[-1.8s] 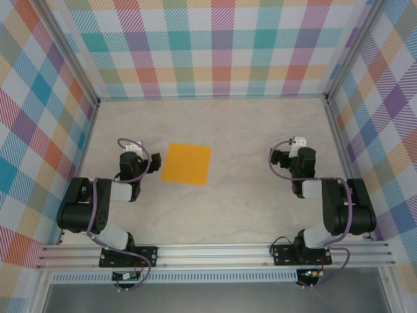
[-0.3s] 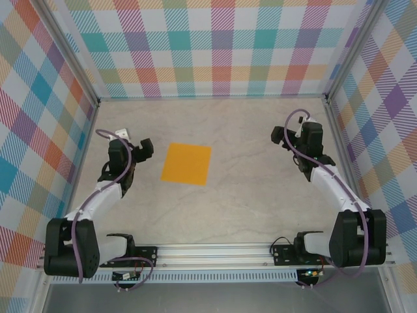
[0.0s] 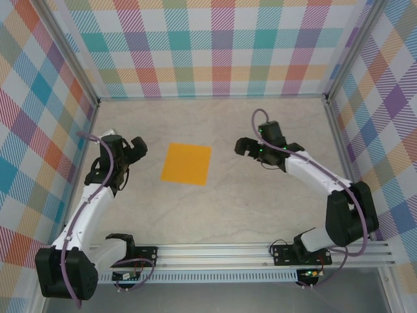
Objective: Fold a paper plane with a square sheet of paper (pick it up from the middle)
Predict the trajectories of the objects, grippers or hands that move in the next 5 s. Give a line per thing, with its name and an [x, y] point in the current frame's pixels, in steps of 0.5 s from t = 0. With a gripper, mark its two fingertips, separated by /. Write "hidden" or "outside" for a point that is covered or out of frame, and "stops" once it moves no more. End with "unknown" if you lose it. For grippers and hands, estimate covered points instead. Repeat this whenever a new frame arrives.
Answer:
orange paper sheet: [186, 164] [186, 164] [187, 164] [228, 182] [231, 183] [231, 183] [230, 183] [229, 183] [219, 175] [220, 180] [221, 182]
robot's left gripper: [118, 155]/[139, 143] [117, 165]/[139, 153] [118, 166]/[139, 154] [117, 169]/[139, 157] [117, 171]/[139, 158] [118, 171]/[140, 159] [118, 171]/[140, 159] [122, 172]/[143, 160] [155, 173]/[168, 166] [192, 177]/[198, 174] [207, 185]/[211, 184]
robot's right gripper: [239, 147]/[259, 154] [183, 164]/[204, 167] [179, 172]/[199, 174] [222, 193]/[244, 190] [219, 173]/[241, 174] [220, 181]/[242, 182] [221, 181]/[242, 182] [223, 181]/[234, 182] [209, 171]/[214, 174] [217, 179]/[222, 182] [219, 182]/[224, 184]

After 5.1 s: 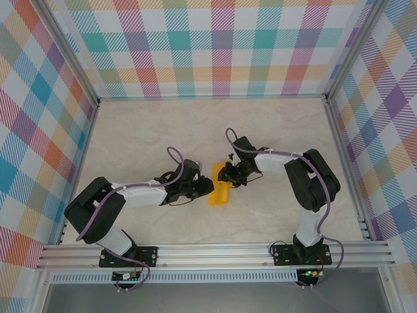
robot's left gripper: [210, 189]/[213, 187] [213, 194]/[215, 193] [214, 194]/[216, 194] [214, 194]/[215, 194] [213, 193]/[215, 192] [199, 182]/[209, 180] [197, 176]/[204, 172] [205, 175]/[210, 172] [207, 175]/[212, 173] [211, 179]/[214, 177] [214, 179]/[216, 178]
robot's right gripper: [219, 182]/[224, 184] [219, 182]/[224, 184] [219, 181]/[224, 184] [222, 180]/[232, 184] [224, 182]/[232, 185] stops

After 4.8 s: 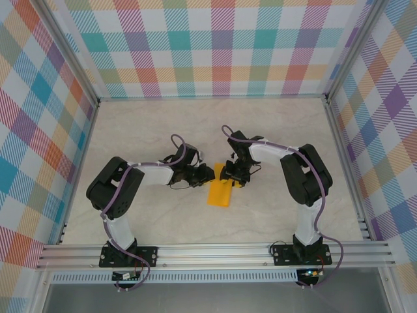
robot's right gripper: [224, 184]/[233, 188] [224, 185]/[233, 188] [224, 185]/[233, 188] [222, 182]/[232, 186] [226, 178]/[233, 181] [219, 180]/[223, 182] [224, 183]/[227, 185] [230, 182]/[233, 184] [224, 176]/[226, 178] [233, 170]/[235, 172] [220, 164]/[223, 165]

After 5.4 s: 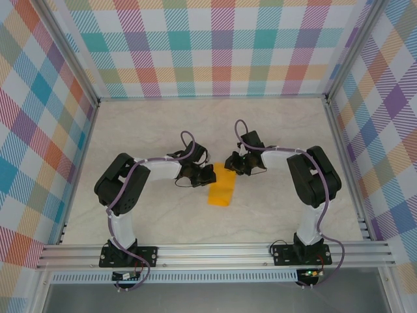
robot's left gripper: [214, 182]/[214, 182] [214, 182]/[214, 182] [214, 182]/[214, 182] [214, 182]/[214, 182] [214, 182]/[214, 182] [214, 182]/[214, 182] [214, 182]/[214, 182] [214, 182]/[214, 182] [214, 182]/[214, 182] [207, 181]/[209, 180] [212, 194]/[214, 193]
robot's right gripper: [226, 168]/[229, 169] [238, 159]/[241, 160] [228, 185]/[230, 186] [226, 193]/[228, 194] [228, 198]/[230, 199] [225, 203]/[227, 205] [225, 197]/[228, 198] [220, 194]/[222, 195] [230, 205]/[233, 206] [222, 177]/[225, 178] [225, 175]/[227, 176]

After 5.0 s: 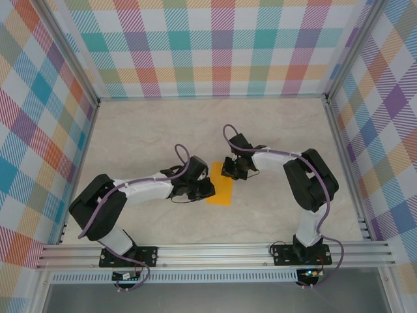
robot's left gripper: [211, 194]/[213, 193] [227, 200]/[228, 200] [230, 203]/[230, 203] [228, 205]/[228, 205] [228, 205]/[229, 205] [229, 205]/[229, 205] [229, 204]/[229, 204] [216, 189]/[226, 186] [193, 196]/[206, 190] [200, 201]/[212, 193] [204, 205]/[216, 198]
robot's right gripper: [224, 175]/[227, 176] [235, 181]/[237, 182] [232, 188]/[232, 188] [232, 189]/[232, 189] [235, 183]/[235, 183] [241, 171]/[241, 171] [248, 159]/[249, 159] [238, 170]/[245, 173] [228, 169]/[236, 172] [218, 169]/[224, 171] [218, 168]/[224, 171]

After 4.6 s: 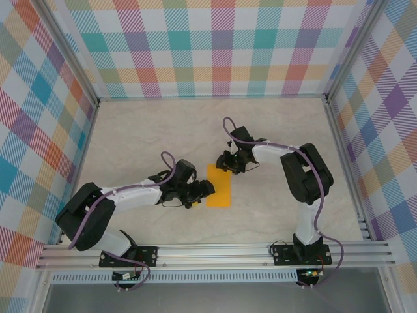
robot's left gripper: [201, 201]/[213, 193] [204, 205]/[217, 198] [206, 204]/[218, 197] [206, 204]/[218, 197] [207, 203]/[219, 197] [205, 205]/[218, 198] [208, 203]/[221, 197] [206, 205]/[220, 199] [209, 202]/[222, 197] [217, 192]/[228, 188] [219, 192]/[225, 190]

